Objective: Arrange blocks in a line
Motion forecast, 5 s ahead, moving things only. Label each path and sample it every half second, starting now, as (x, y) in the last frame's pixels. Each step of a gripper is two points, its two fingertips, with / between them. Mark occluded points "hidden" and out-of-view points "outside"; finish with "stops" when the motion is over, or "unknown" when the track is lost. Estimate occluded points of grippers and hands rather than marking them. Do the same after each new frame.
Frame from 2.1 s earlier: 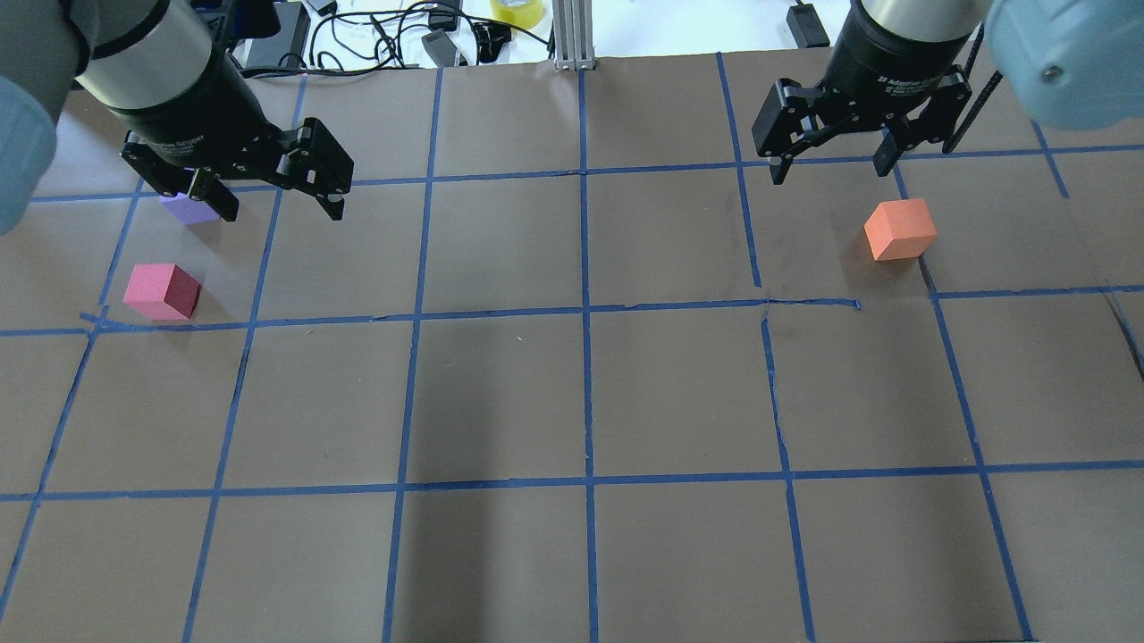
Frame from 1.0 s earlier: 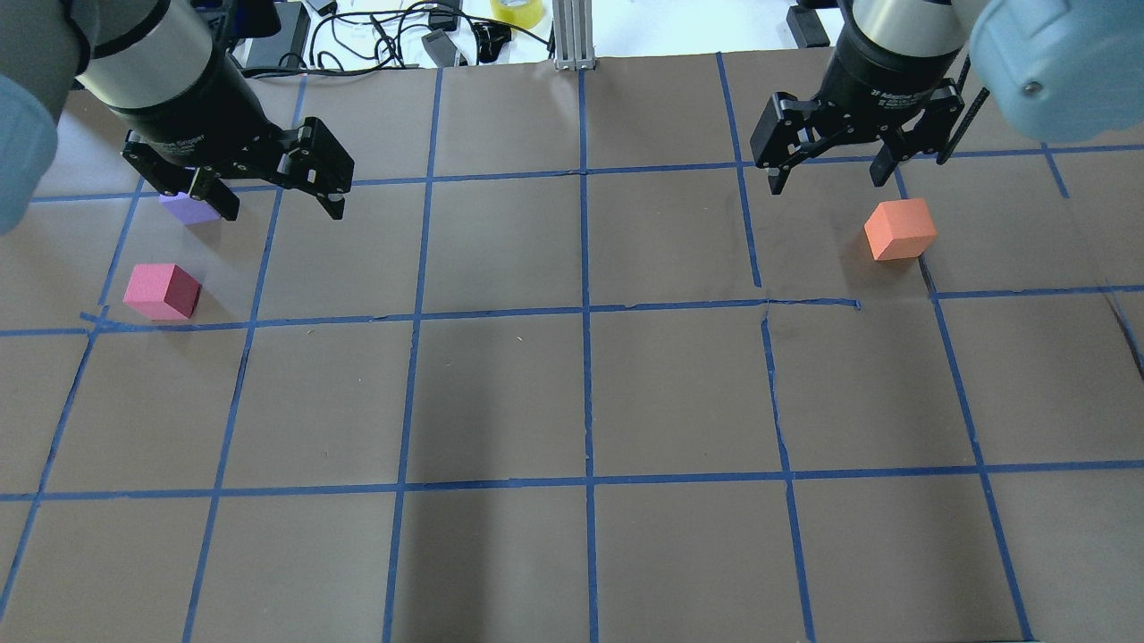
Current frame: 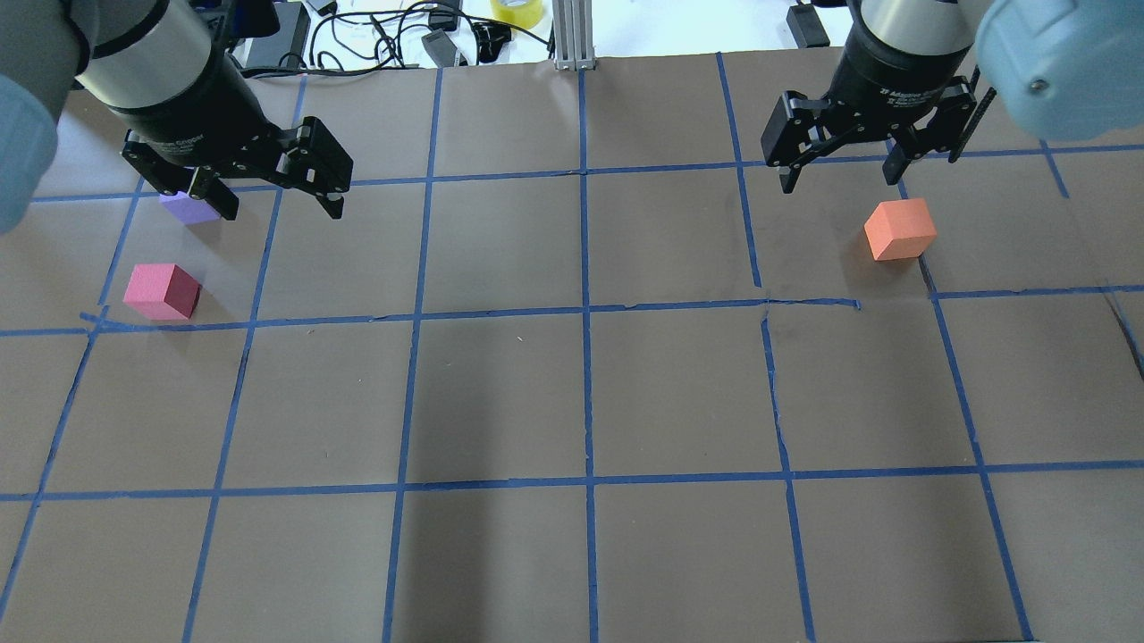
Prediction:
orange block: (899, 230) (899, 230) (899, 230) (899, 230) (899, 230) (899, 230) (901, 227) (903, 224) (869, 219) (761, 212) (653, 205)
robot's right gripper: (793, 185)/(888, 177) (863, 187)/(959, 172) (917, 164)/(999, 146) (914, 175)/(981, 158) (896, 199)/(957, 184) (888, 211)/(948, 199) (882, 220)/(941, 211) (882, 227)/(928, 221) (879, 204)/(918, 200) (758, 182)/(800, 183) (638, 193)/(677, 199)

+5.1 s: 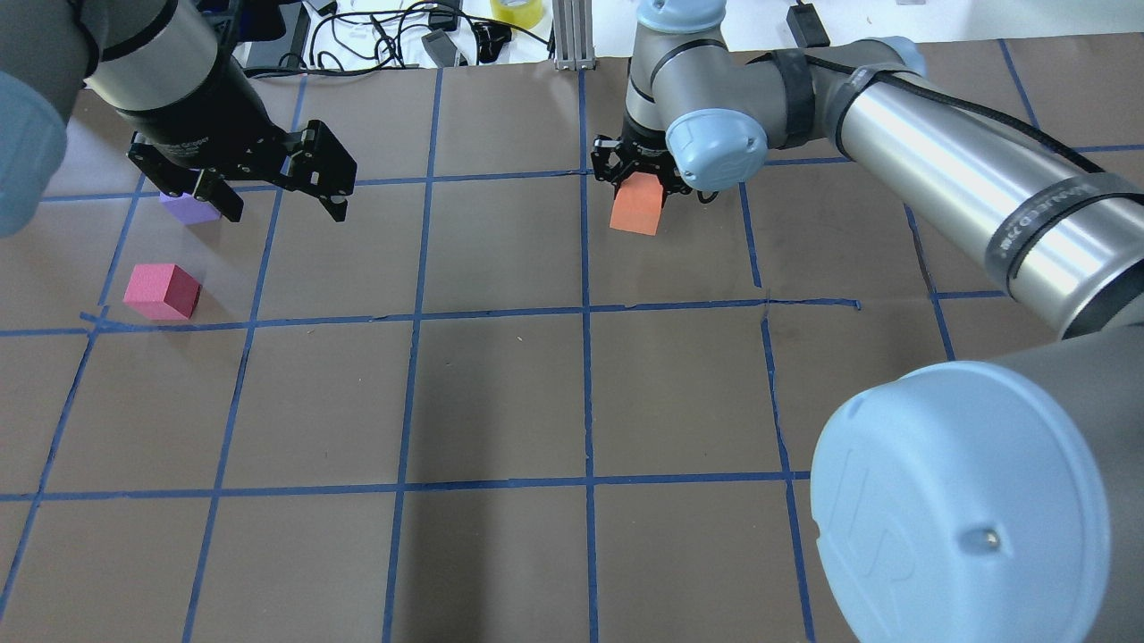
orange block: (638, 204) (589, 221) (563, 234) (562, 238) (563, 239) (563, 239) (563, 239) (563, 239) (563, 239) (563, 239) (554, 228)
robot's left gripper: (244, 214)/(339, 212) (243, 220)/(339, 218) (236, 216)/(333, 215) (229, 223)/(327, 222) (219, 219)/(318, 216) (194, 204)/(296, 198) (214, 184)/(312, 174) (321, 164)/(404, 152) (455, 188)/(523, 175) (516, 211)/(576, 201) (541, 232)/(594, 221)
robot's right gripper: (626, 195)/(665, 201) (565, 214)/(603, 221) (550, 228)/(587, 233) (548, 235)/(585, 235) (538, 233)/(594, 231) (553, 196)/(617, 195) (658, 141)/(737, 134) (786, 118)/(874, 109) (809, 121)/(899, 106) (803, 158)/(893, 145) (793, 156)/(884, 146)

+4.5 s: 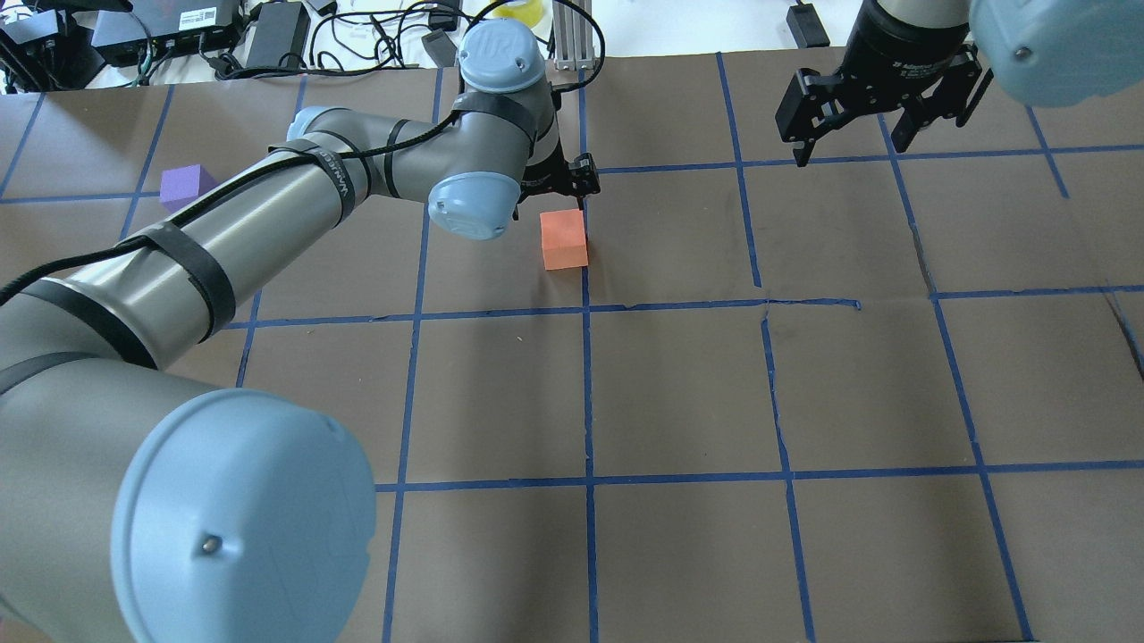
orange block: (563, 239) (554, 227) (535, 211) (391, 164) (242, 172) (168, 198) (165, 209) (156, 217) (167, 228) (171, 234) (172, 237)
robot's left gripper: (518, 212)/(577, 202) (541, 232)/(594, 221) (519, 204)/(555, 198) (373, 150)/(410, 145) (212, 167)/(249, 161) (154, 195)/(189, 192) (157, 202)/(190, 200) (146, 211)/(179, 208) (157, 221)/(189, 215) (165, 229)/(196, 226) (164, 228)/(195, 226)

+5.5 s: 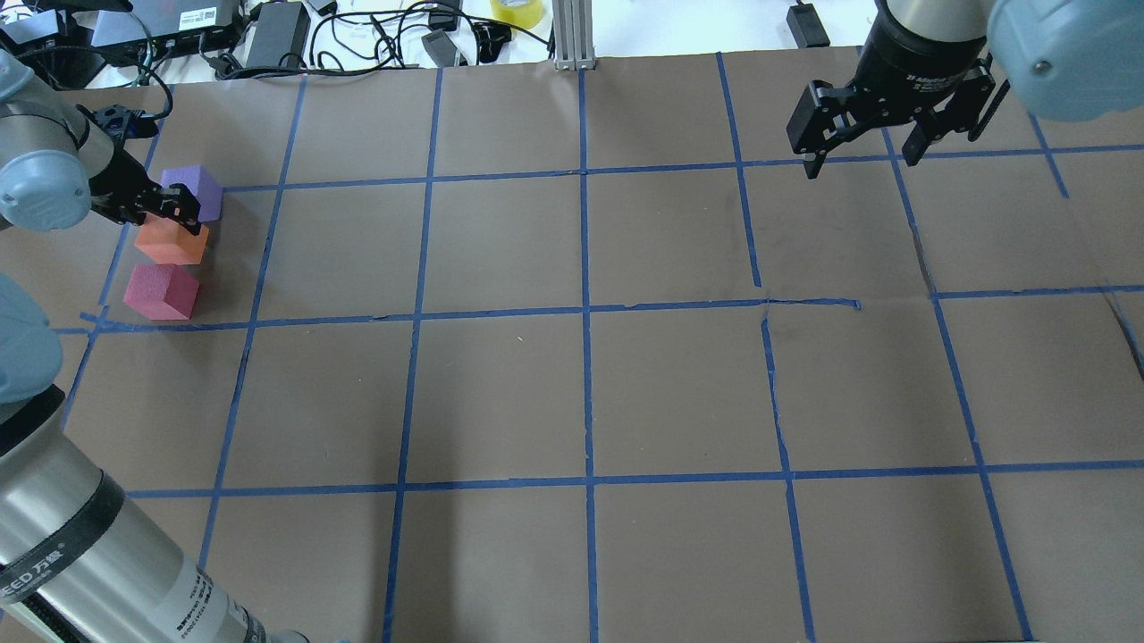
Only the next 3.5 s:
robot's left gripper: (165, 230)/(196, 229) (160, 230)/(196, 229) (136, 216)/(192, 215) (109, 182)/(174, 183) (76, 155)/(164, 163) (157, 159)/(259, 161) (180, 181)/(285, 175) (188, 169)/(289, 162)
robot's right gripper: (813, 170)/(904, 159) (813, 170)/(905, 159) (808, 168)/(901, 157) (803, 189)/(896, 178) (801, 199)/(894, 187) (790, 206)/(883, 192) stops

